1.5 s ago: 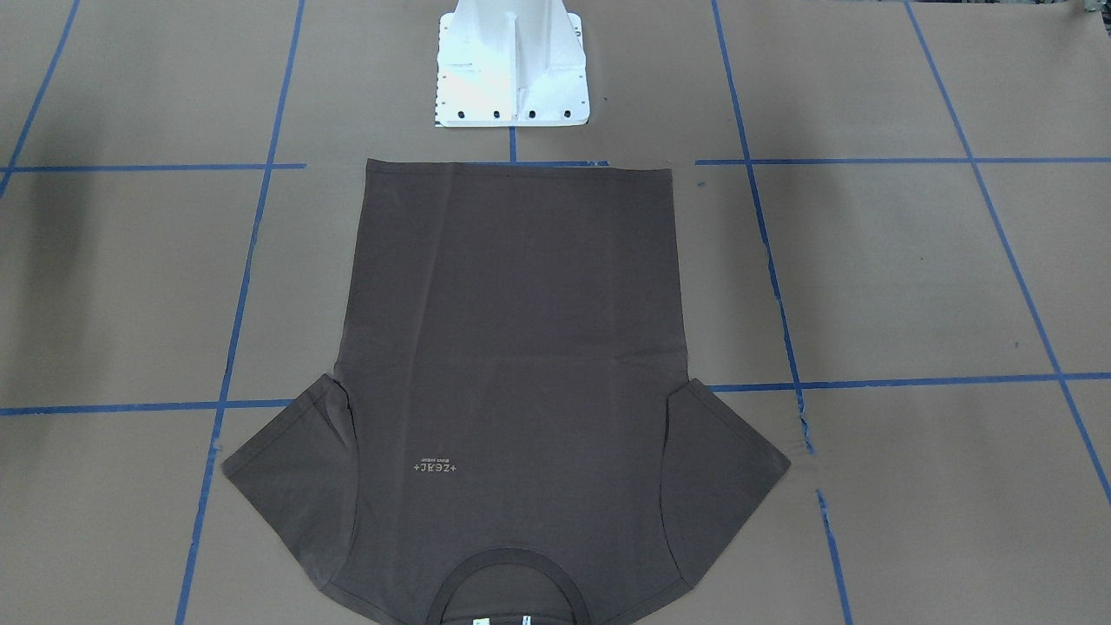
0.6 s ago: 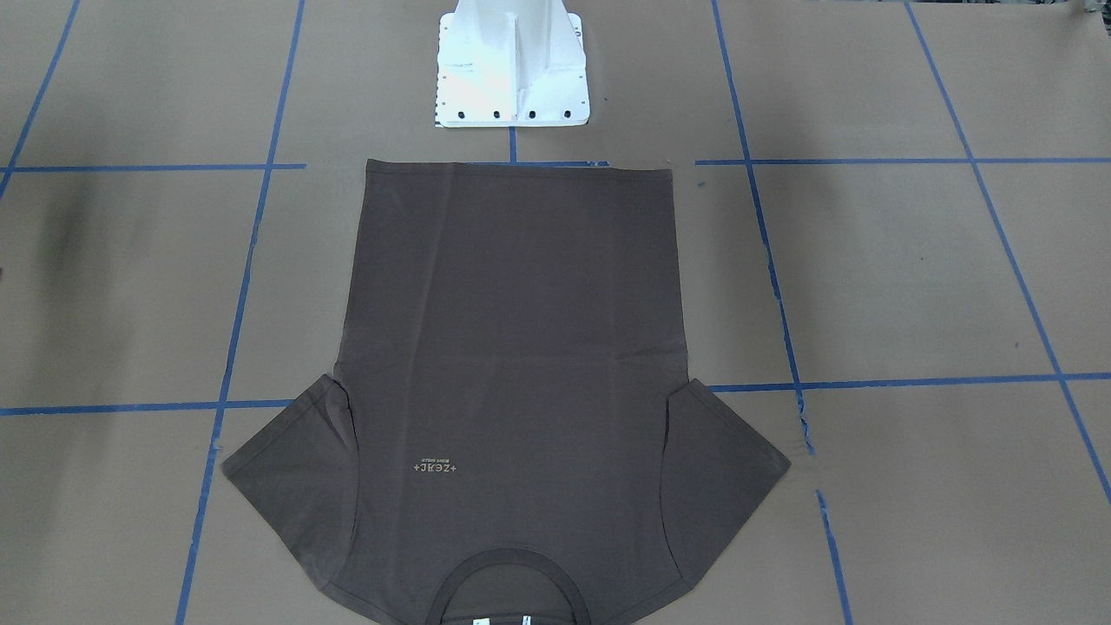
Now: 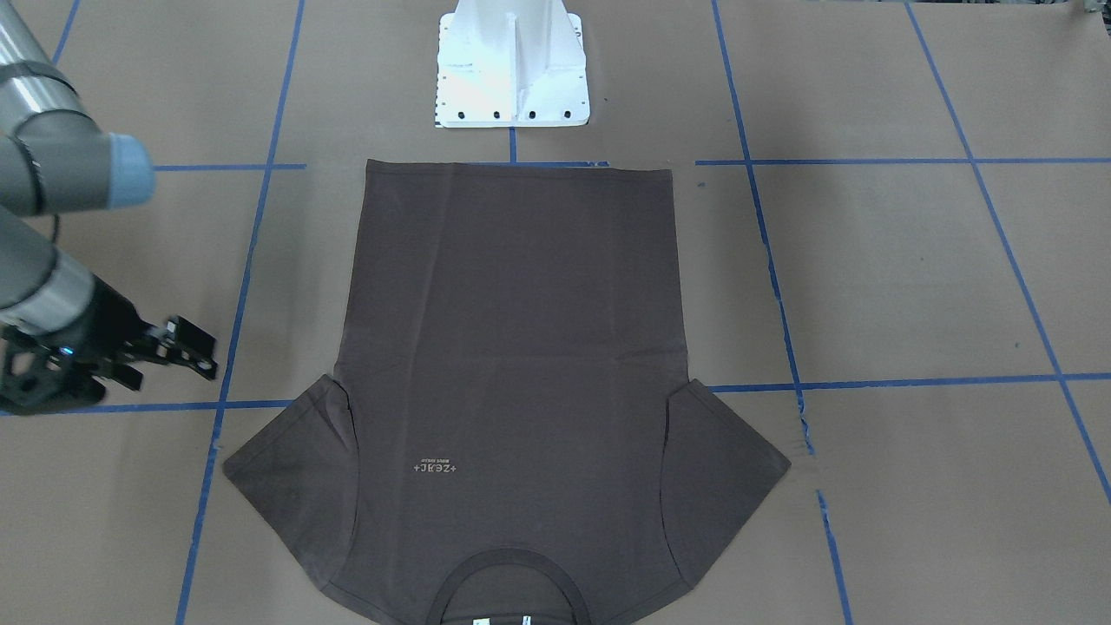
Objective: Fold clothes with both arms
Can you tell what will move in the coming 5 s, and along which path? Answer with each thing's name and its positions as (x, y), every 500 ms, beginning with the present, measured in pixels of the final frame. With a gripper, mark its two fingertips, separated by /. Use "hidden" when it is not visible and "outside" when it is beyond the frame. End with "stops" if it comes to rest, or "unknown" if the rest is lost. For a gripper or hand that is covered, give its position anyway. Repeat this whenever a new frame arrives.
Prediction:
robot's left gripper: outside outside outside outside/(1109, 177) outside/(1109, 177) outside/(1109, 177) outside/(1109, 175) outside/(1108, 171) outside/(1107, 169) (1104, 204)/(1041, 185) (979, 271)/(919, 258)
robot's right gripper: (212, 374)/(144, 384) (255, 468)/(196, 459) (251, 479)/(201, 466) (252, 476)/(208, 465) (243, 475)/(213, 468) (238, 470)/(237, 470) (293, 462)/(292, 461) (356, 480)/(355, 480) (395, 492)/(393, 492) (454, 478)/(413, 473) (463, 391)/(405, 387)

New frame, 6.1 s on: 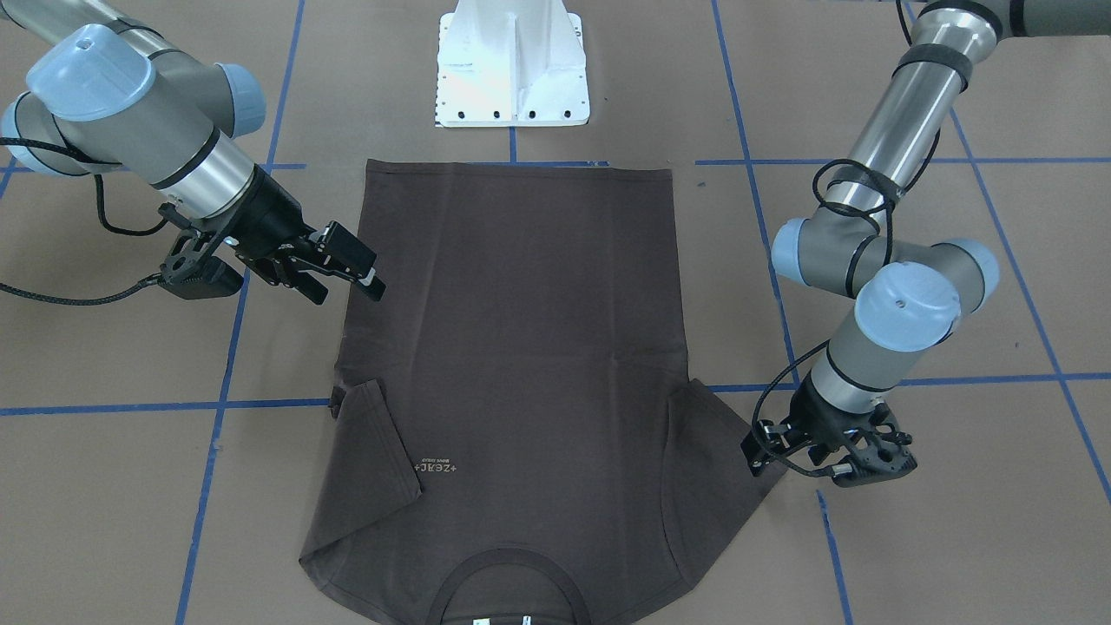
robot's left gripper: (813, 460)/(755, 469) (804, 471)/(758, 480) (800, 468)/(761, 475) (785, 471)/(764, 474) (749, 469)/(748, 469) (679, 472)/(678, 472) (656, 486)/(655, 486) (628, 432)/(601, 436) (625, 327)/(583, 325) (626, 309)/(585, 307) (626, 305)/(584, 304)
robot's right gripper: (380, 296)/(327, 300) (381, 296)/(328, 301) (383, 295)/(330, 300) (384, 294)/(331, 299) (381, 295)/(328, 300) (364, 312)/(312, 314) (360, 319)/(307, 321) (364, 314)/(312, 316) (412, 244)/(363, 245) (419, 189)/(379, 180) (401, 171)/(368, 157)

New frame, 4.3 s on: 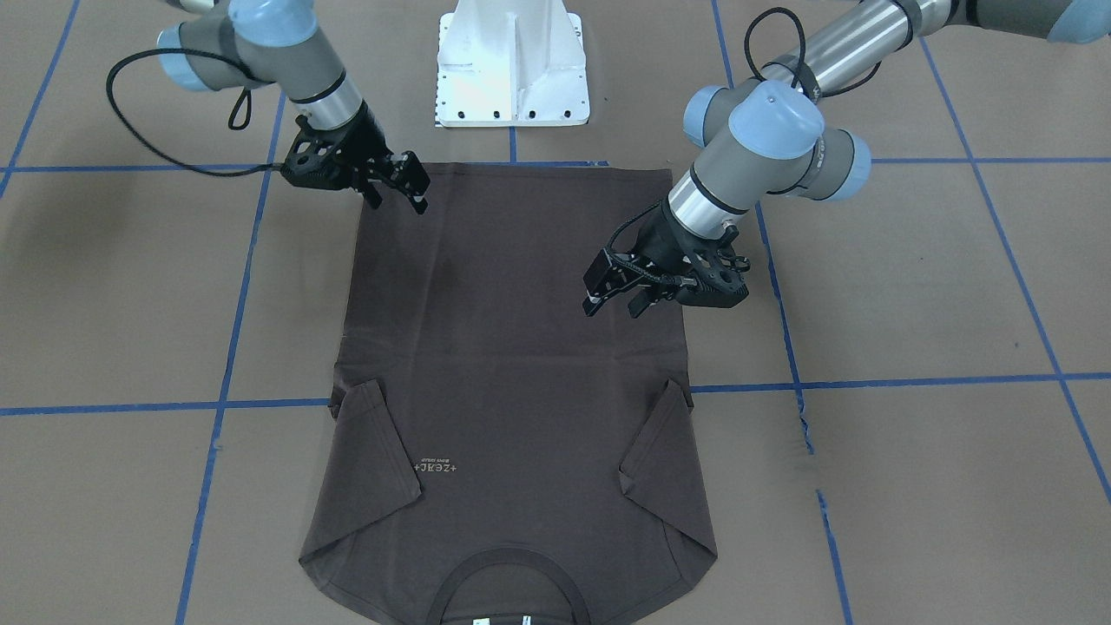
dark brown T-shirt: (512, 406) (512, 406) (512, 406) (512, 406) (512, 406) (512, 406) (512, 406) (512, 406) (512, 406) (512, 394) (512, 364)
robot's left gripper: (629, 316)/(587, 314) (625, 305)/(583, 303) (628, 305)/(584, 304) (628, 305)/(584, 305) (630, 306)/(587, 305) (652, 261)/(611, 262) (675, 196)/(638, 206) (686, 179)/(655, 191) (679, 176)/(656, 186) (663, 177)/(663, 177) (643, 123)/(643, 124)
robot's right gripper: (424, 212)/(380, 208) (409, 174)/(374, 160) (394, 173)/(364, 159) (389, 176)/(364, 164) (381, 168)/(379, 167) (383, 160)/(383, 160) (384, 158)/(384, 157) (385, 157)/(384, 156) (385, 155)/(385, 155) (385, 155)/(384, 154) (369, 120)/(368, 120)

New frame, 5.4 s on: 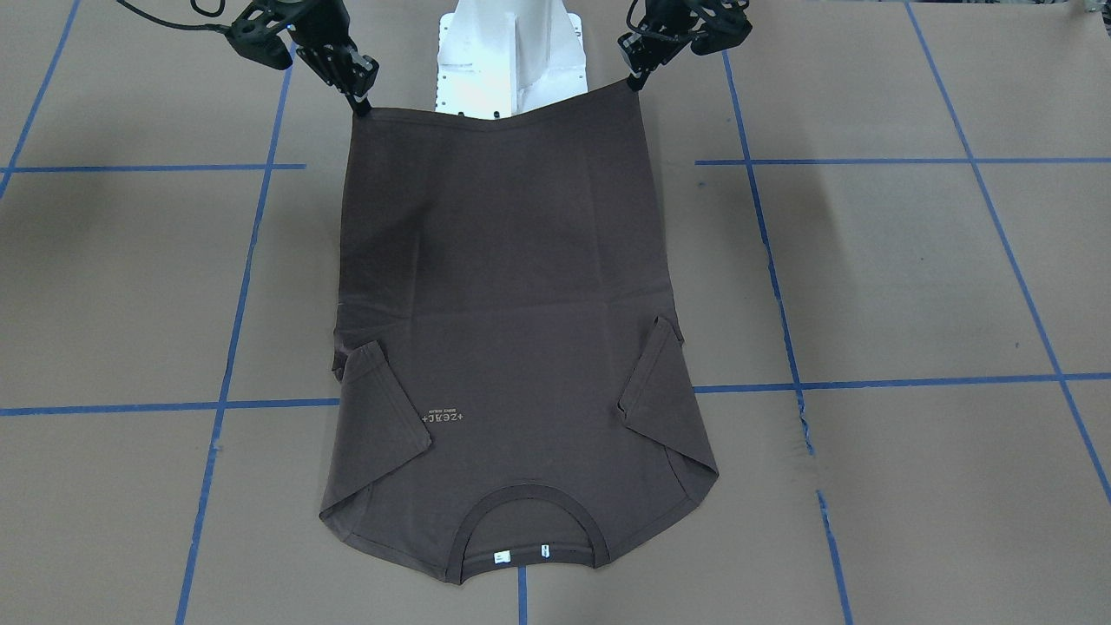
dark brown T-shirt: (512, 340) (516, 380) (519, 409) (517, 418) (516, 427) stops
robot's left gripper: (631, 93)/(631, 93) (654, 220)/(654, 220) (689, 341)/(689, 341) (710, 411)/(710, 411) (719, 442)/(718, 442) (718, 445)/(712, 448) (720, 436)/(705, 441) (731, 414)/(714, 417) (725, 407)/(708, 409) stops
robot's right gripper: (366, 117)/(365, 116) (377, 243)/(376, 243) (351, 387)/(350, 386) (334, 470)/(333, 469) (332, 497)/(331, 497) (349, 502)/(343, 498) (353, 469)/(326, 453) (339, 373)/(305, 353) (347, 350)/(314, 330) (355, 339)/(323, 320) (345, 331)/(338, 327)

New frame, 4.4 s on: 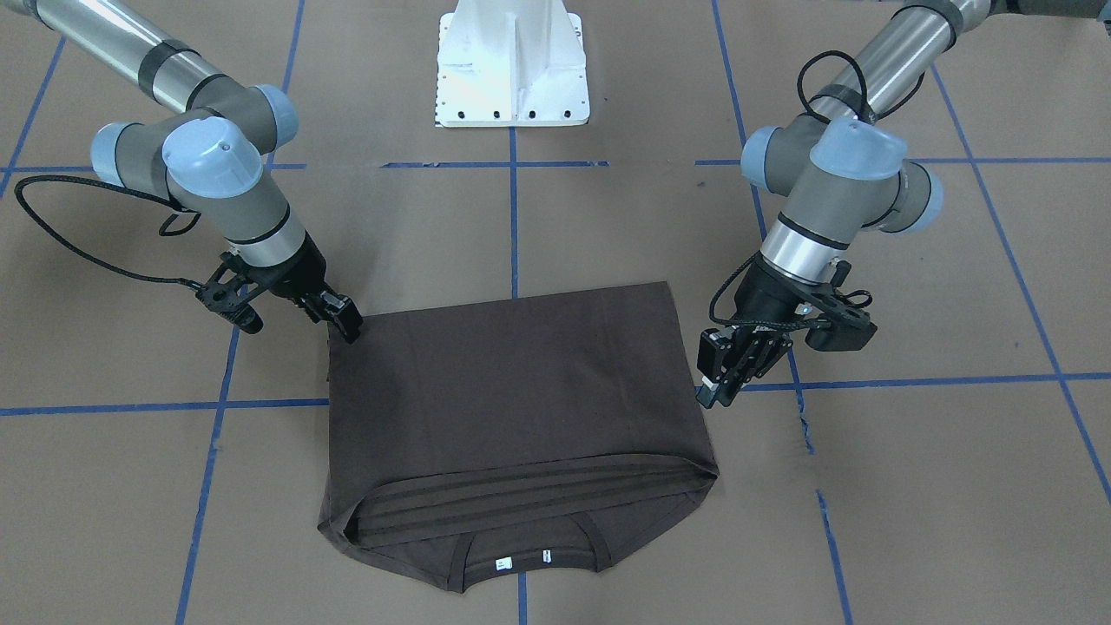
dark brown T-shirt: (514, 429) (514, 429) (484, 392) (455, 335) (431, 263) (427, 252) stops
robot's left gripper: (720, 405)/(703, 406) (719, 404)/(702, 406) (717, 403)/(700, 405) (708, 392)/(692, 393) (656, 351)/(639, 351) (627, 257)/(600, 260) (622, 226)/(595, 233) (621, 226)/(597, 232) (620, 229)/(599, 235) (619, 233)/(601, 239) (611, 238)/(608, 239)
robot's right gripper: (354, 340)/(322, 321) (347, 333)/(335, 326) (334, 299)/(333, 298) (359, 147)/(358, 147) (376, 78)/(374, 78) (382, 93)/(356, 88) (363, 137)/(319, 125) (359, 145)/(315, 132) (358, 146)/(315, 133) stops

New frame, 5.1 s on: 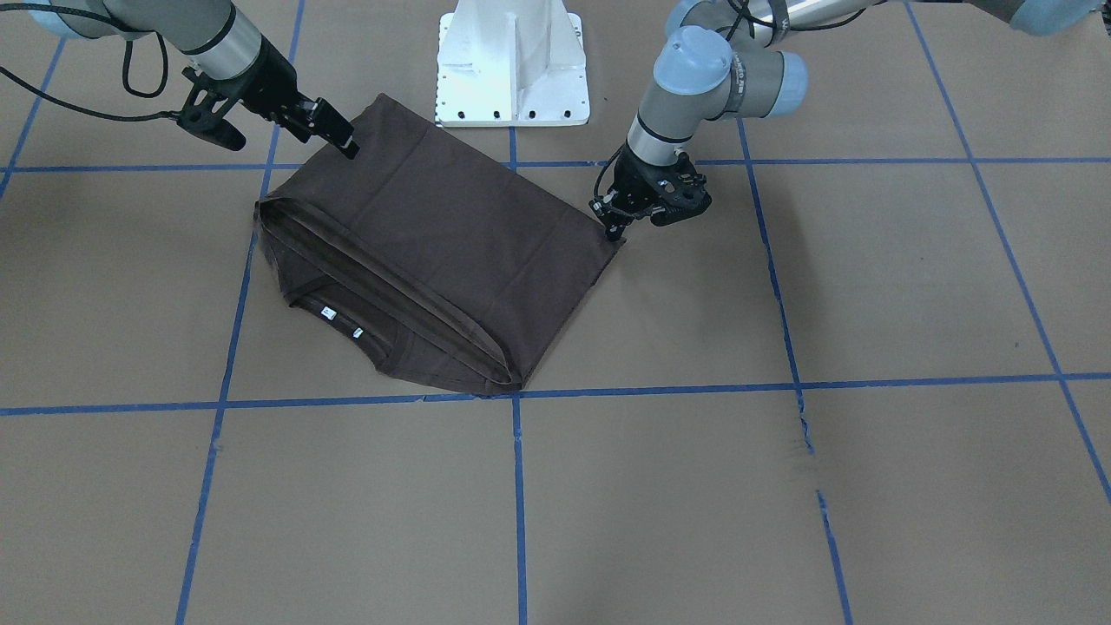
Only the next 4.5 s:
dark brown T-shirt: (427, 252) (427, 252) (427, 252) (427, 252) (431, 254) (458, 271) (485, 288) (514, 339) (535, 379) (535, 379)
robot's left gripper: (610, 240)/(610, 240) (620, 250)/(620, 250) (628, 240)/(603, 248) (625, 238)/(601, 246) (618, 242)/(599, 248) (615, 244)/(614, 245) (656, 308)/(655, 308) (657, 454)/(655, 455) (679, 488)/(652, 499) (712, 400)/(683, 406)
robot's right gripper: (355, 155)/(312, 141) (356, 157)/(313, 143) (356, 157)/(313, 143) (357, 156)/(314, 142) (357, 156)/(314, 142) (358, 157)/(315, 142) (366, 160)/(323, 146) (387, 169)/(344, 159) (423, 199)/(378, 189) (468, 228)/(415, 225)

